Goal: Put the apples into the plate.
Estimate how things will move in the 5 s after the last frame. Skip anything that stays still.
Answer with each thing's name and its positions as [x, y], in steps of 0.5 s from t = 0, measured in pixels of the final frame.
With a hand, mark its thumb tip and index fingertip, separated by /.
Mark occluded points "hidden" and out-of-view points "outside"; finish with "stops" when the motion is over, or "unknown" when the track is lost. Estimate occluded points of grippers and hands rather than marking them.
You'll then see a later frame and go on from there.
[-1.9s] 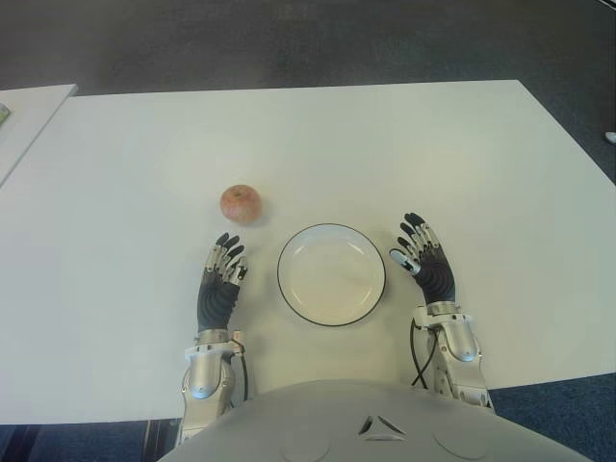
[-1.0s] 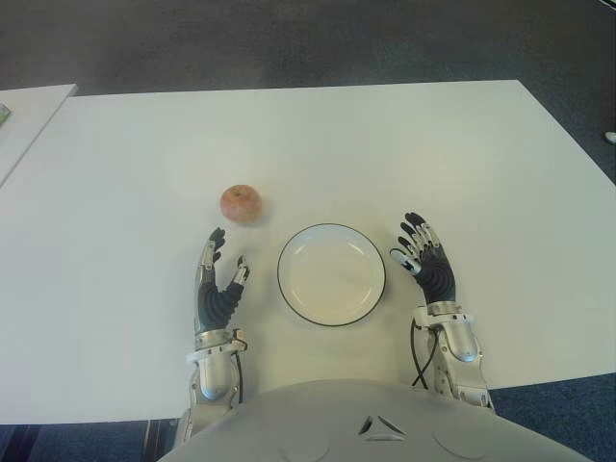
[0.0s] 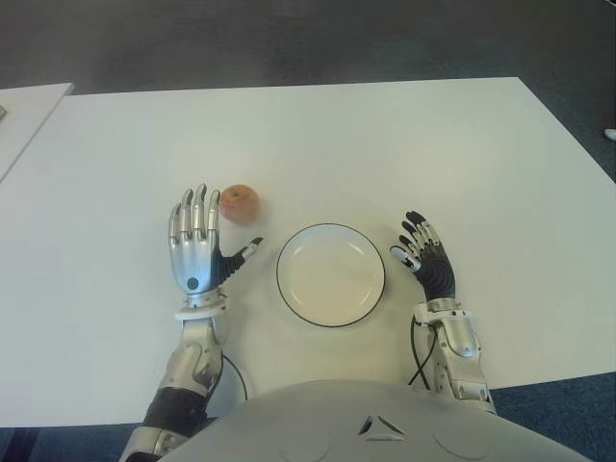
red apple: [241, 204] [241, 204] [241, 204] [241, 204] [241, 204] [241, 204] [241, 204] [243, 203] [244, 200] [246, 194] [248, 189]
left robot hand: [262, 239]/[218, 191] [266, 214]/[228, 160] [263, 207]/[235, 156] [264, 202]/[243, 151] [262, 202]/[244, 152] [260, 205]/[244, 158] [258, 211]/[244, 166] [255, 218]/[244, 175] [256, 219]/[244, 178] [261, 212]/[245, 173] [266, 204]/[246, 168]

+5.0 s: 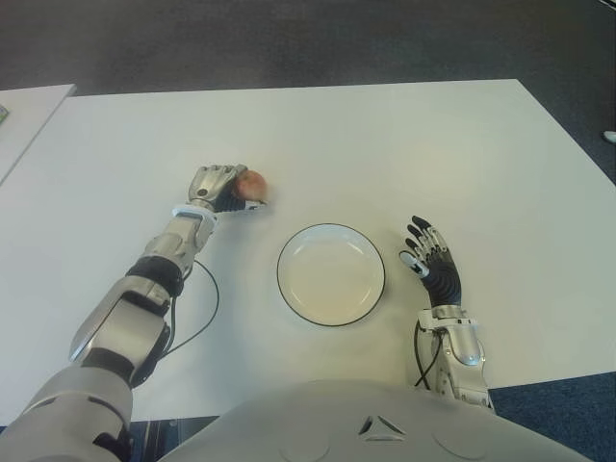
red apple: [248, 189] [247, 190] [246, 190] [257, 197] [259, 181] [259, 172] [277, 183] [313, 217] [328, 237] [329, 246] [328, 253]
left robot hand: [266, 204]/[246, 168] [265, 205]/[246, 169] [264, 207]/[245, 170] [274, 216]/[258, 175] [278, 204]/[261, 156] [278, 198]/[262, 145] [294, 210]/[282, 153] [328, 248]/[322, 188] [340, 269]/[337, 208] [341, 277]/[338, 218] [341, 285]/[337, 227]

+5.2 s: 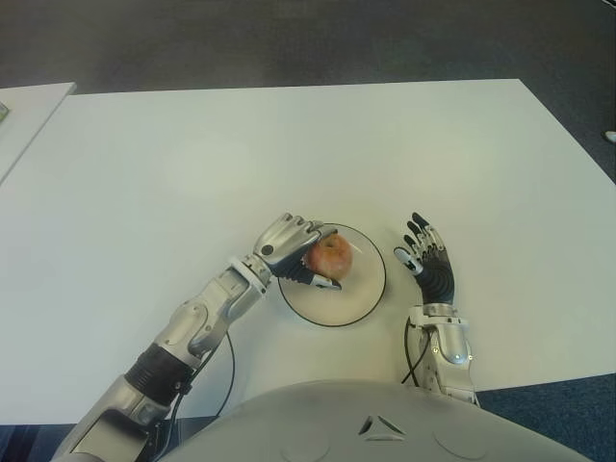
red apple: [328, 256] [327, 258] [326, 259] [326, 258] [335, 261] stops
left robot hand: [341, 288]/[337, 230] [340, 289]/[336, 232] [339, 289]/[335, 233] [338, 286]/[337, 229] [341, 282]/[342, 221] [342, 283]/[342, 219] [319, 256]/[312, 206] [283, 212]/[264, 183] [262, 223]/[246, 203] [258, 230]/[247, 214] [259, 239]/[250, 218]

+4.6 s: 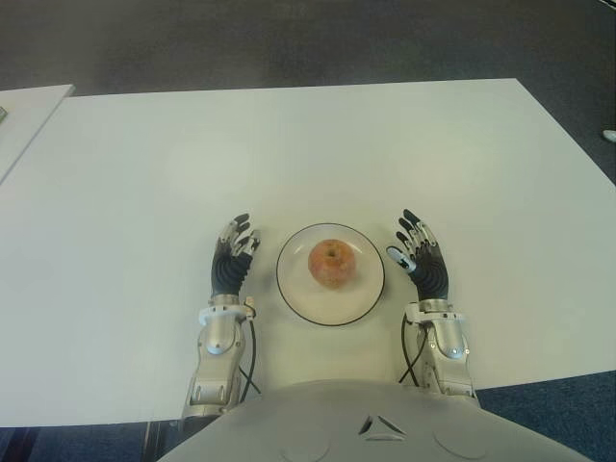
left robot hand: [258, 231]/[247, 215] [260, 241]/[251, 218] [261, 249]/[252, 221] [261, 250]/[247, 219] [262, 251]/[244, 218] [261, 253]/[243, 220] [262, 256]/[243, 222] [260, 258]/[243, 225] [260, 256]/[243, 226] [259, 251]/[241, 226] [261, 250]/[243, 226]

